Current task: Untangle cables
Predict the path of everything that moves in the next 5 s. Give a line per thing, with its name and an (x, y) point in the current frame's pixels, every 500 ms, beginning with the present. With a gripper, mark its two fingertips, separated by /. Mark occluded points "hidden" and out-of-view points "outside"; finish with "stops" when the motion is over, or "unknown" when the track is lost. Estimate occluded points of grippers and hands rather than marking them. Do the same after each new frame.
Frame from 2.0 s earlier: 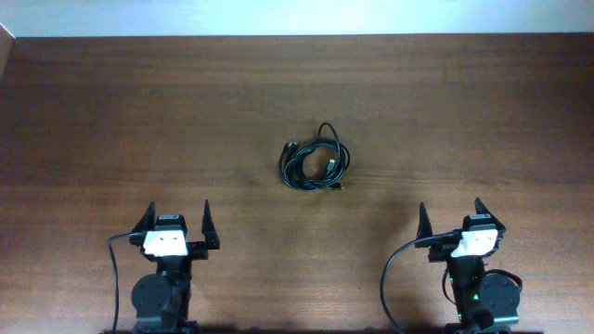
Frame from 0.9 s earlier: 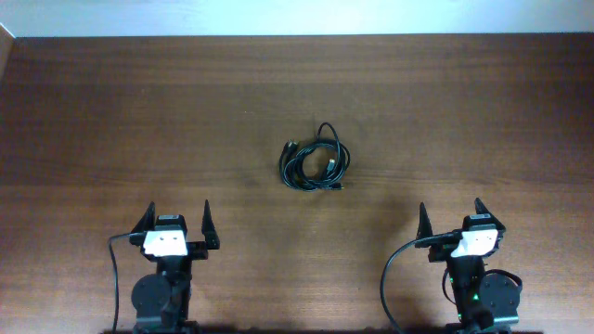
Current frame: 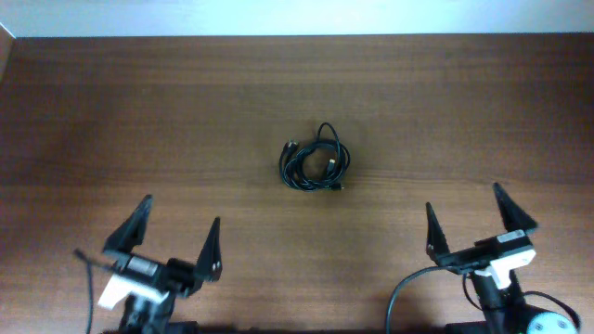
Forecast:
black cable: (316, 161) (316, 161) (316, 161) (316, 161) (316, 161) (318, 163) (320, 165) (322, 168) (344, 111) (364, 79) (330, 69)
black cable: (315, 165) (315, 165) (315, 165) (315, 165) (315, 165) (314, 166) (314, 169) (314, 171) (341, 164) (363, 169) (362, 172)
black cable: (313, 166) (313, 166) (313, 166) (313, 166) (313, 166) (313, 167) (312, 169) (312, 172) (335, 169) (353, 172) (353, 174)
robot's left gripper: (157, 193)/(219, 213) (119, 189)/(197, 219) (166, 193)/(223, 207) (217, 164)/(257, 193) (234, 161)/(264, 204) (238, 165)/(266, 211) (221, 172)/(258, 197) (212, 155)/(256, 187) (251, 166)/(275, 210) (317, 146)/(327, 199) (330, 116)/(343, 158)
robot's right gripper: (429, 201)/(491, 183) (444, 222)/(509, 191) (423, 196)/(478, 165) (362, 137)/(393, 146) (329, 166)/(353, 171) (340, 166)/(340, 166) (340, 108)/(340, 108) (331, 102)/(331, 102) outside outside outside

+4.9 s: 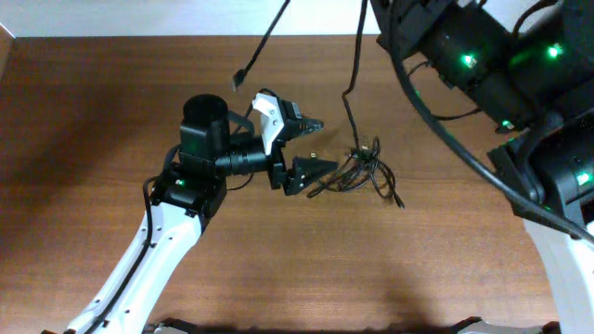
black cable: (332, 70) (320, 68) (304, 74) (343, 116) (434, 98) (501, 187) (486, 205) (481, 220) (501, 227) (482, 211) (523, 181)
black cable: (363, 172) (356, 174) (362, 190) (362, 190) (362, 188) (420, 186) (420, 186) (420, 186) (420, 186) (432, 184) (493, 172)
black cable: (354, 173) (350, 177) (355, 201) (355, 201) (355, 199) (412, 192) (412, 193) (411, 193) (411, 193) (423, 191) (484, 180)
robot's left gripper: (325, 126)/(338, 165) (354, 134)/(354, 134) (345, 123)/(345, 123) (327, 159)/(327, 159) (311, 145)/(318, 191) (307, 142)/(318, 188) (307, 147)/(318, 189) (293, 132)/(314, 169) (295, 139)/(314, 174) (295, 144)/(315, 178) (292, 149)/(314, 180)
robot's right gripper: outside outside outside (395, 41)/(396, 41) outside outside (565, 114)/outside (548, 114)/(587, 153) (554, 198)/(590, 254) (491, 194)/(487, 226) outside

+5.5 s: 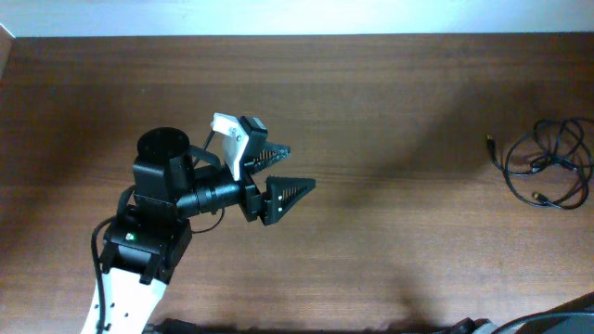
black cable: (564, 150) (564, 150) (564, 146) (564, 142) (564, 138) (563, 134) stops
black cable: (554, 160) (554, 159) (549, 150) (518, 140) (445, 125) (373, 110) (349, 110) stops
black cable: (544, 169) (543, 168) (538, 161) (509, 151) (443, 135) (377, 119) (357, 121) stops
robot's left gripper: (290, 150)/(314, 182) (290, 155)/(314, 186) (288, 154)/(313, 184) (287, 155)/(313, 186) (287, 154)/(313, 185) (287, 153)/(313, 185) (267, 154)/(303, 177) (276, 177)/(308, 188) (273, 161)/(307, 177) (311, 143)/(332, 190) (335, 153)/(347, 207)
robot's right gripper: outside outside (446, 80)/(446, 80) (520, 73)/(552, 112) (506, 103)/(528, 133) (316, 110)/(316, 110) (275, 134)/(318, 107) (299, 173)/(342, 142) (360, 116)/(415, 109) (345, 112)/(379, 115) (306, 132)/(332, 111)

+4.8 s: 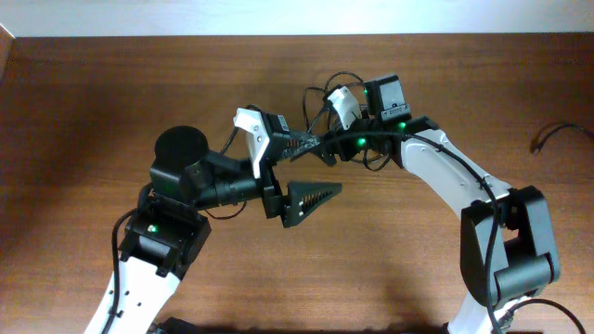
black cable: (345, 110) (351, 107) (367, 98) (386, 87) (412, 86) (470, 123) (528, 160) (574, 190) stops
black cable: (357, 121) (359, 121) (358, 131) (357, 144) (355, 155) (355, 154) (355, 153) (353, 153) (333, 140) (345, 130) (483, 156)
robot's left gripper: (320, 141)/(340, 189) (336, 154)/(347, 209) (341, 170)/(343, 227) (327, 181)/(337, 234) (332, 176)/(344, 217) (330, 168)/(341, 222) (327, 166)/(339, 227) (327, 166)/(339, 227) (327, 169)/(339, 228) (323, 183)/(332, 248) (323, 185)/(332, 249)
robot's right gripper: (309, 145)/(334, 126) (316, 123)/(316, 123) outside outside outside outside (409, 45)/(444, 30) (359, 113)/(360, 112) (300, 46)/(300, 46) outside outside

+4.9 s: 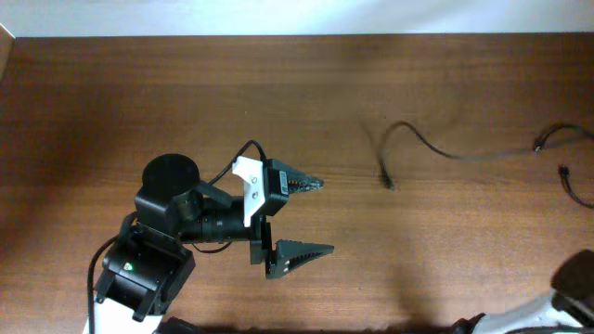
black cable: (464, 150) (525, 176) (555, 152) (584, 128) hidden hidden hidden hidden hidden hidden hidden
robot's left gripper: (323, 186)/(332, 249) (323, 185)/(332, 248) (319, 178)/(333, 239) (318, 178)/(332, 239) (322, 176)/(333, 240) (249, 130)/(290, 160) (199, 129)/(252, 138) (205, 136)/(256, 146) (117, 167)/(178, 160) (122, 199)/(176, 187) (148, 208)/(200, 207)
robot's right gripper: outside outside (532, 189)/(562, 181) outside (587, 46)/outside (509, 114)/(582, 118) (441, 181)/(495, 175) (424, 220)/(471, 216) stops

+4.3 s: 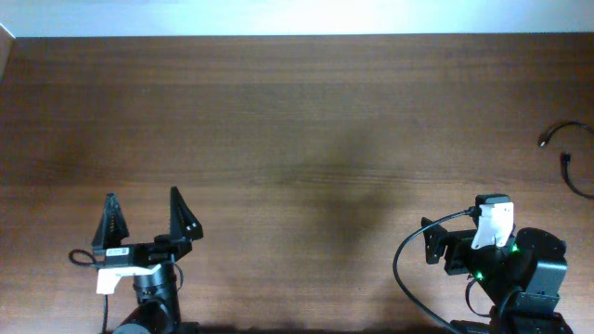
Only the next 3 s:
robot's left gripper: (116, 191)/(175, 186) (142, 214)/(191, 203) (151, 208)/(202, 207) stops
robot's right gripper: (423, 221)/(471, 216) (423, 221)/(471, 216) (423, 221)/(471, 216) (423, 221)/(471, 216) (443, 196)/(498, 195) (436, 201)/(487, 202) (434, 201)/(485, 202)

